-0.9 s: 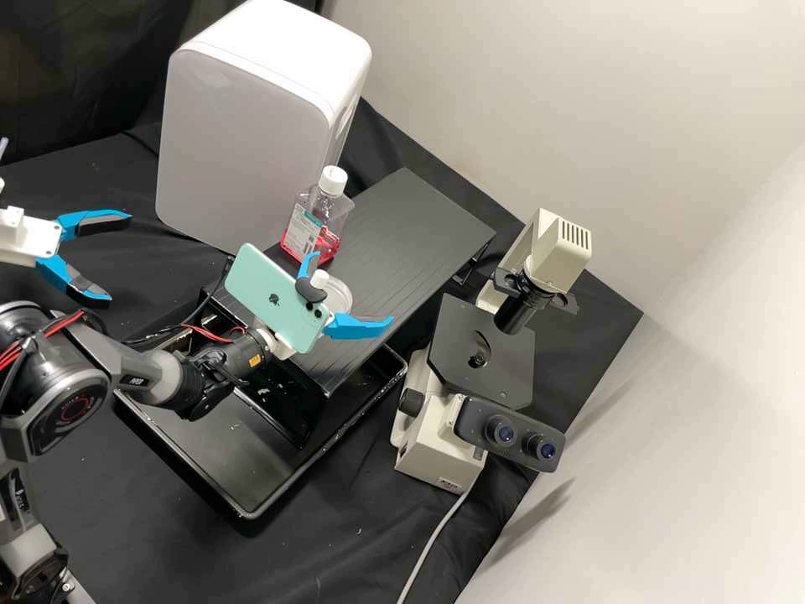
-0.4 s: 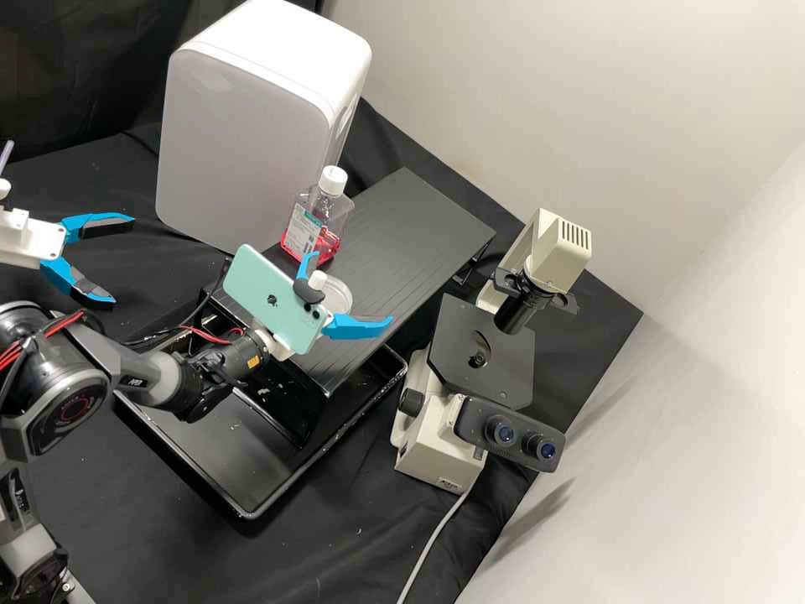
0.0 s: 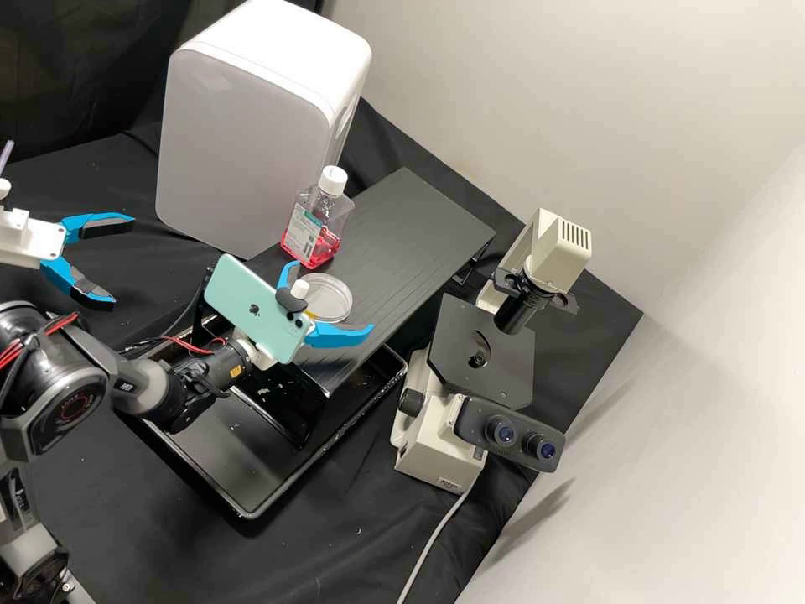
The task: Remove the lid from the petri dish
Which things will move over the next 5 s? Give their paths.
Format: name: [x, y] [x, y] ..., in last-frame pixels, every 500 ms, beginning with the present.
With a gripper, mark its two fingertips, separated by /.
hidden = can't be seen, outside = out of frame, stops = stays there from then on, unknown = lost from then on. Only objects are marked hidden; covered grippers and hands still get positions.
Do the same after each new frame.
robot's right gripper: [367, 329]/[296, 267] [359, 321]/[287, 263] [363, 319]/[292, 263] [355, 313]/[304, 272] [354, 314]/[303, 273] [368, 330]/[300, 270] [374, 329]/[306, 267] [370, 330]/[302, 269] [368, 327]/[306, 272] [364, 321]/[316, 276] [364, 321]/[316, 276]

